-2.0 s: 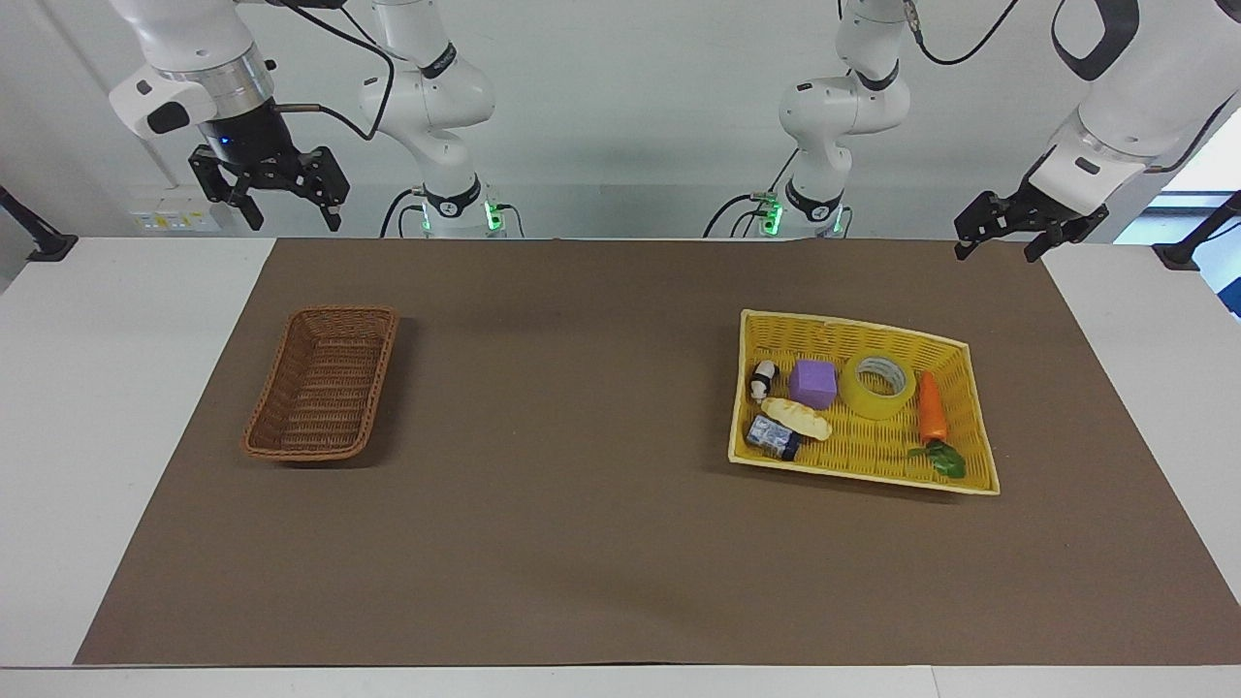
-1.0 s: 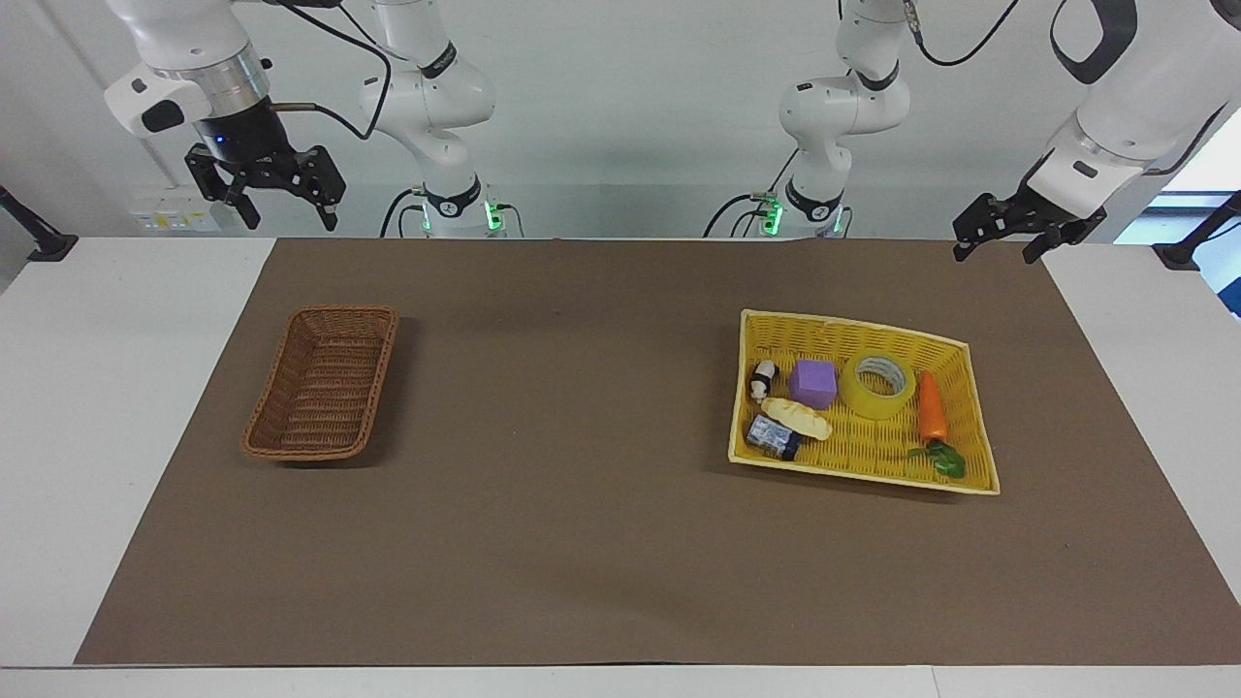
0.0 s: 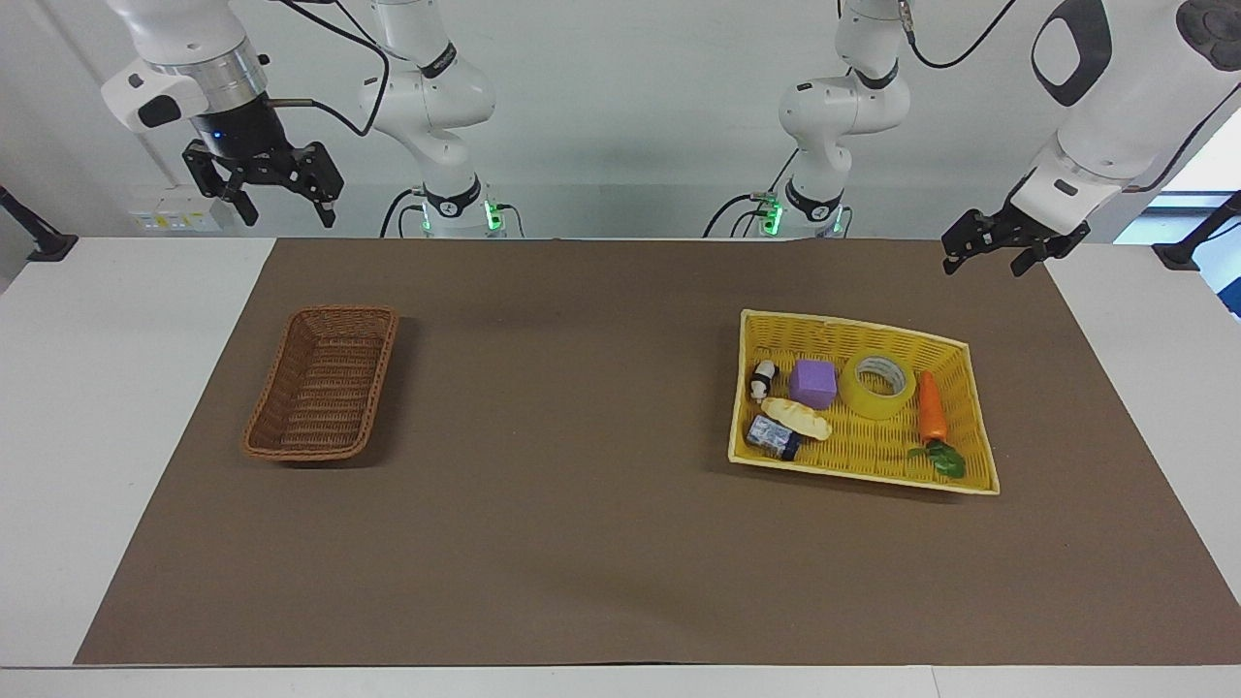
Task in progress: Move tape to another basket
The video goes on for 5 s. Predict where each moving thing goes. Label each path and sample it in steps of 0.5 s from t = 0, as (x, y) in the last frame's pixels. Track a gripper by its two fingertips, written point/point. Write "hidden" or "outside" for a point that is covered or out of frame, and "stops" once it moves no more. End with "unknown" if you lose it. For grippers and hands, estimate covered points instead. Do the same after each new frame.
yellow tape roll: (877, 384) (877, 384) (877, 384) (877, 384) (877, 381) (886, 365) (904, 345) (847, 327) (758, 307) (654, 276) (589, 255)
robot's left gripper: (951, 270)/(1014, 271) (931, 305)/(989, 306) (907, 337)/(962, 337) (889, 361)/(940, 361) (876, 375)/(908, 374) (896, 372)/(908, 372) (919, 354)/(932, 354) (867, 333)/(880, 332) (777, 317)/(788, 319) (662, 291)/(673, 295) (594, 267)/(606, 272)
robot's right gripper: (256, 220)/(328, 222) (256, 220)/(328, 222) (256, 220)/(328, 222) (256, 220)/(328, 222) (256, 220)/(328, 222) (255, 220)/(327, 221) (263, 222)/(334, 223) (337, 234)/(399, 228) (431, 233)/(482, 219) (513, 236)/(562, 221) (531, 240)/(577, 227)

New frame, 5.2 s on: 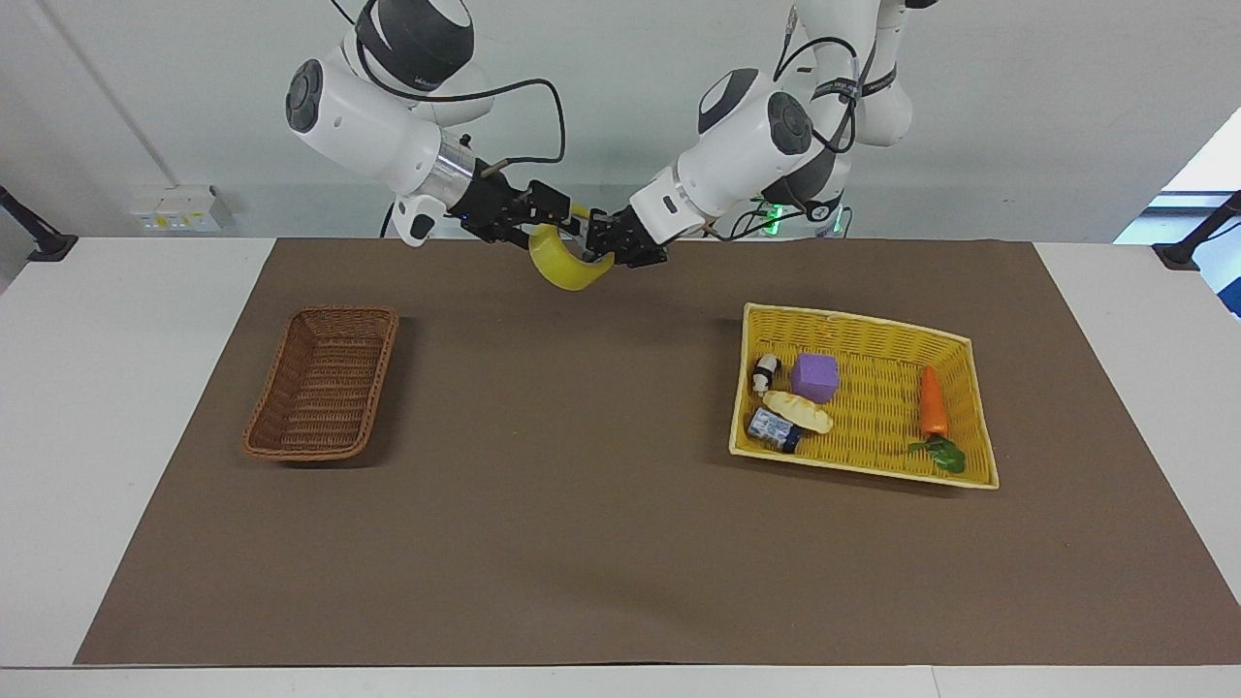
yellow tape roll: (572, 250) (560, 243) (541, 248) (518, 258) (441, 291) (364, 343) (342, 371) (335, 375) stops
robot's left gripper: (585, 262)/(596, 267) (572, 256)/(584, 261) (555, 250)/(583, 264) (616, 268)/(657, 286) (728, 325)/(771, 329) (848, 351)/(900, 352) (932, 323)/(994, 324) (960, 272)/(1028, 274) stops
robot's right gripper: (532, 243)/(576, 229) (536, 246)/(566, 234) (548, 243)/(548, 243) (546, 246)/(546, 246) (455, 280)/(455, 280) (373, 351)/(373, 351) (351, 368)/(351, 368) (348, 370)/(348, 370) (351, 376)/(351, 376) (342, 375)/(353, 372) (310, 378)/(354, 365)

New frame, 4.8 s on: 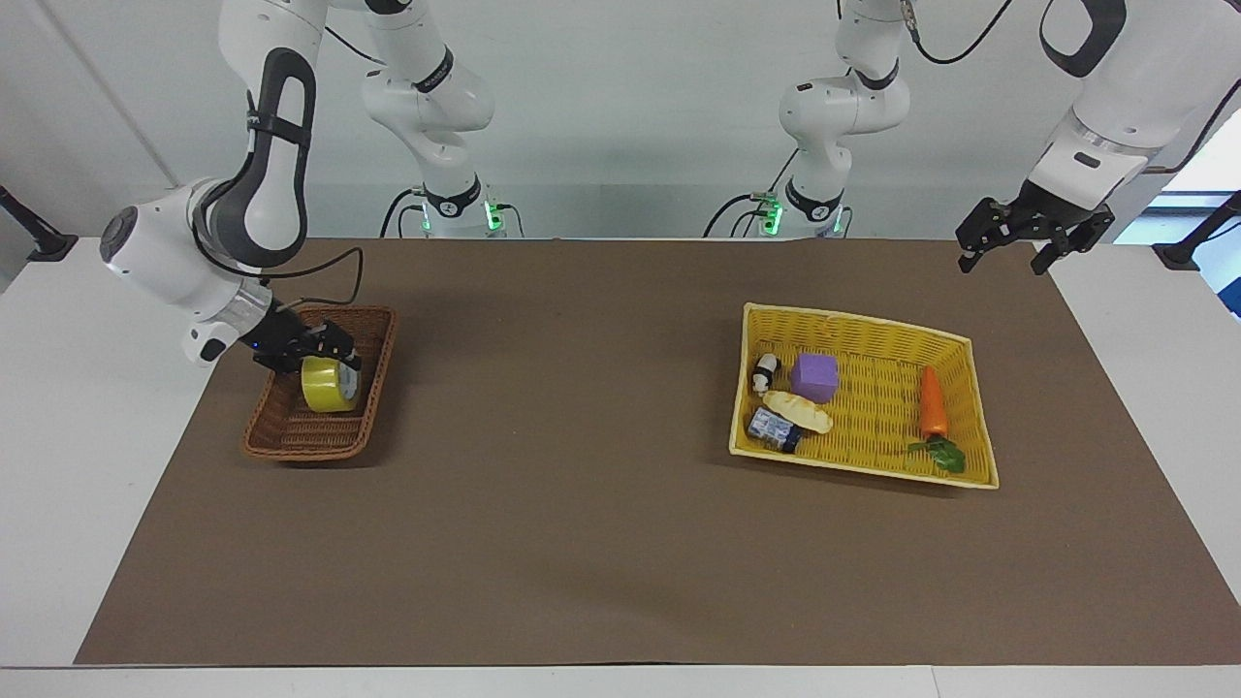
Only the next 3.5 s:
yellow tape roll: (332, 380) (333, 362) (337, 351) stops
robot's right gripper: (324, 377)/(358, 367) (290, 371)/(337, 353) (280, 334)/(341, 325) (309, 291)/(370, 296) (267, 226)/(332, 233) (265, 213)/(331, 218) (234, 200)/(308, 204) (240, 197)/(313, 200)

